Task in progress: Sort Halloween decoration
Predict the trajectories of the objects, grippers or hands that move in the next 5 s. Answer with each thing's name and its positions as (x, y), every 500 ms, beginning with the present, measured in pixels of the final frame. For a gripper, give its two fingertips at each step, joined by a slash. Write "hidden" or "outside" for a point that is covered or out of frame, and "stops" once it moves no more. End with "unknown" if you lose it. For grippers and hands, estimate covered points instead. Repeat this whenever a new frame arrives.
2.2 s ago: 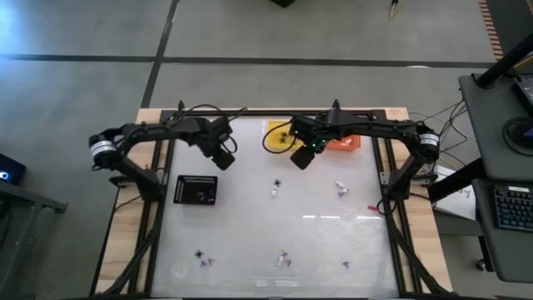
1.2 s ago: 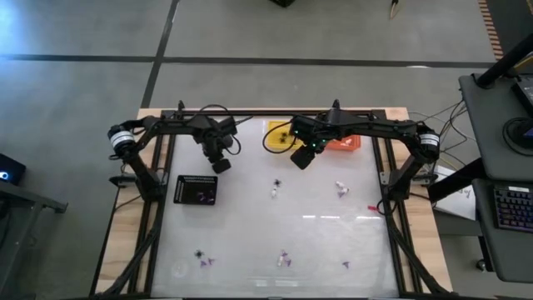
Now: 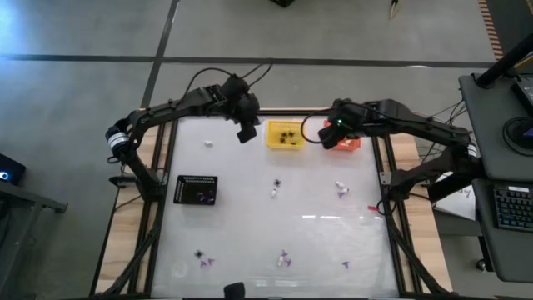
white ghost figurine: (261, 119) (275, 111) (289, 102) (298, 99) (300, 105) (302, 105) (301, 112) (309, 113) (313, 110) (316, 106) (318, 102)
robot's left gripper: (260, 123)/(260, 123) (270, 111)/(270, 112) (282, 108)/(282, 108) (297, 103)/(297, 103) (298, 108)/(298, 108) (300, 109)/(300, 109) (298, 116)/(298, 116) (308, 115)/(308, 115) (317, 114)/(317, 114) (318, 112)/(318, 112) (318, 106)/(318, 106)
robot's right gripper: (332, 131)/(339, 128) (334, 128)/(340, 124) (335, 119)/(342, 116) (343, 114)/(350, 110) (351, 119)/(358, 116) (361, 131)/(368, 129) (358, 128)/(365, 126) (353, 127)/(360, 125) (331, 114)/(338, 113) (327, 105)/(333, 105) (326, 99)/(332, 99)

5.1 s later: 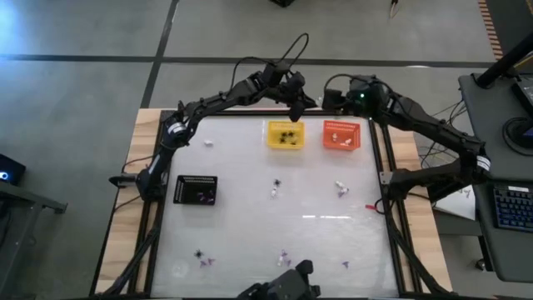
robot's left gripper: (317, 104)/(317, 104) (317, 107)/(317, 107) (317, 107)/(317, 107) (317, 106)/(317, 106) (311, 108)/(311, 111) (289, 128)/(289, 130) (274, 139)/(274, 142) (264, 143)/(264, 146) (255, 135)/(255, 139) (241, 123)/(241, 127) (226, 119)/(227, 123)
robot's right gripper: (326, 97)/(331, 98) (316, 102)/(322, 103) (316, 102)/(318, 102) (317, 102)/(318, 102) (329, 111)/(329, 111) (347, 130)/(347, 130) (345, 137)/(345, 137) (346, 134)/(352, 132) (335, 135)/(341, 134) (323, 150)/(328, 147) (310, 169)/(314, 165)

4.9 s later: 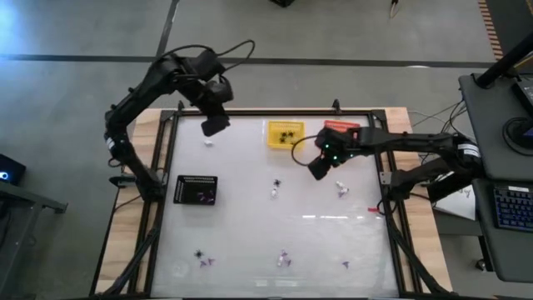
robot's left gripper: (228, 121)/(229, 125) (221, 116)/(222, 121) (206, 130)/(207, 135) (202, 134)/(202, 139) (202, 134)/(202, 139) (202, 135)/(203, 139) (202, 135)/(203, 139) (203, 134)/(204, 139) (202, 135)/(203, 139) (202, 135)/(203, 139) (205, 143)/(206, 147)
robot's right gripper: (314, 167)/(319, 163) (293, 172)/(297, 169) (276, 179)/(280, 175) (274, 185)/(279, 180) (277, 184)/(281, 180) (279, 181)/(279, 180) (279, 153)/(280, 153) (289, 132)/(289, 132) (290, 135)/(291, 134) (290, 137)/(296, 132) (283, 142)/(289, 136)

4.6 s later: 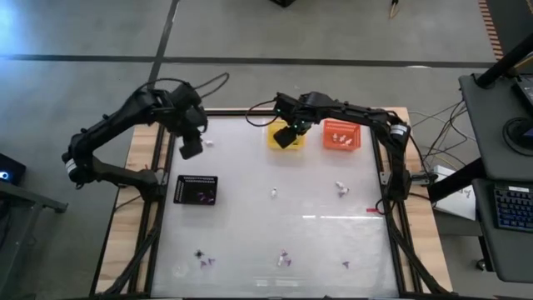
robot's left gripper: (201, 136)/(202, 141) (205, 144)/(206, 148) (205, 145)/(206, 149) (204, 145)/(205, 150) (202, 146)/(203, 151) (202, 147)/(203, 151) (202, 147)/(203, 151) (202, 147)/(203, 151) stops
robot's right gripper: (290, 137)/(295, 133) (285, 147)/(290, 141) (281, 173)/(288, 169) (276, 187)/(283, 184) (272, 193)/(279, 191) (273, 191)/(279, 188) (276, 189)/(276, 189) (290, 182)/(290, 182) (307, 149)/(307, 149) (333, 130)/(333, 130) (340, 135)/(341, 134)

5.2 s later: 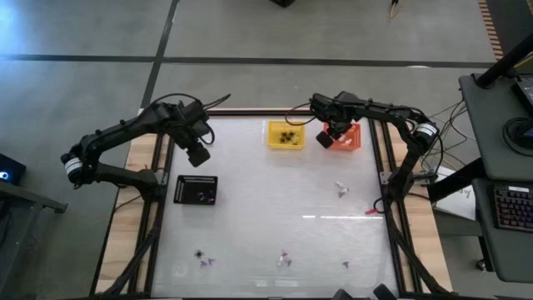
robot's right gripper: (338, 134)/(340, 132) (337, 134)/(340, 132) (336, 145)/(338, 143) (342, 169)/(345, 168) (344, 184)/(348, 184) (340, 194)/(342, 192) (339, 195)/(342, 194) (340, 194)/(343, 193) (341, 196)/(344, 195) (346, 197)/(348, 197) (342, 197)/(342, 197)

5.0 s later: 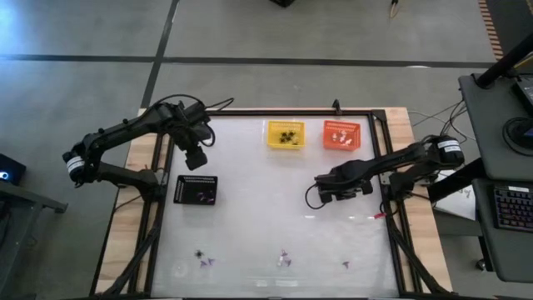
purple toy bat: hidden hidden hidden (251, 168) (237, 173) (213, 188) (209, 194) (208, 199) stops
robot's left gripper: (198, 152)/(200, 156) (199, 152)/(200, 156) (196, 155)/(197, 159) (196, 155)/(197, 159) (195, 155)/(197, 159) (196, 154)/(197, 158) (196, 154)/(198, 158) (196, 154)/(198, 158) (196, 154)/(198, 158) (195, 163)/(197, 166) (193, 181)/(194, 185)
robot's right gripper: (342, 197)/(342, 197) (319, 180)/(319, 180) (300, 161)/(300, 161) (266, 168)/(266, 168) (235, 177)/(235, 177) (217, 188)/(217, 188) (211, 192)/(211, 192) (208, 193)/(208, 193) (208, 194)/(209, 192) (217, 197)/(219, 193) (253, 206)/(255, 201)

